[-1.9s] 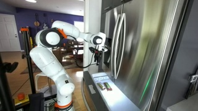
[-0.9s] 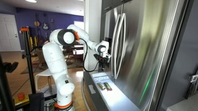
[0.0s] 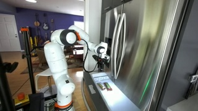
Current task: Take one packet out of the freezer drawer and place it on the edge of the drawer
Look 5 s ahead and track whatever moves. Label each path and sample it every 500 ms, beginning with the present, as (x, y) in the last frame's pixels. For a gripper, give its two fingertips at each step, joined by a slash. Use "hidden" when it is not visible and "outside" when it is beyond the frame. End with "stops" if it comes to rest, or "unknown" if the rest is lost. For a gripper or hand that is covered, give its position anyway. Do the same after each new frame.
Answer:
gripper: (101, 71)/(99, 68) (101, 77)/(97, 74) (101, 78)/(98, 75) (101, 82)/(98, 78) (102, 86)/(100, 82) (102, 87)/(101, 83) (102, 87)/(100, 83) (104, 86)/(102, 82) stops

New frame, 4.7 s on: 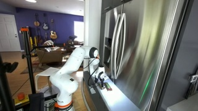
yellow-green snack packet: (101, 86) (101, 86) (101, 86) (101, 86) (101, 86) (101, 86) (101, 85) (101, 84) (101, 81) (101, 79) (102, 78)
gripper: (103, 88)/(102, 83) (103, 87)/(102, 82) (102, 87)/(102, 83) (102, 86)/(102, 82) (102, 87)/(102, 83) (103, 87)/(103, 83) (103, 87)/(103, 84) (104, 85)/(104, 84) (103, 82)/(104, 81) (104, 79)/(104, 79) (103, 80)/(104, 79)

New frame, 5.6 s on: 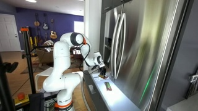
yellow-green snack packet: (103, 77) (100, 77) (97, 78) (95, 78) (95, 79) (95, 80) (95, 83) (94, 86) (94, 89) stops
gripper: (105, 77)/(105, 77) (101, 79)/(102, 78) (97, 79)/(98, 78) (97, 79)/(98, 79) (96, 80)/(97, 79) (97, 81)/(98, 81) (96, 84)/(97, 84) (95, 86)/(96, 86) (93, 88)/(96, 87) (91, 87)/(97, 86) (93, 82)/(100, 79)

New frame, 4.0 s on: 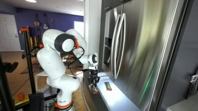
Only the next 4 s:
gripper: (93, 88)/(96, 87) (91, 87)/(97, 86) (93, 82)/(100, 79) (95, 77)/(101, 74) (94, 77)/(100, 74) (96, 76)/(101, 73) (98, 75)/(101, 72) (97, 73)/(99, 71) (97, 70)/(99, 68)

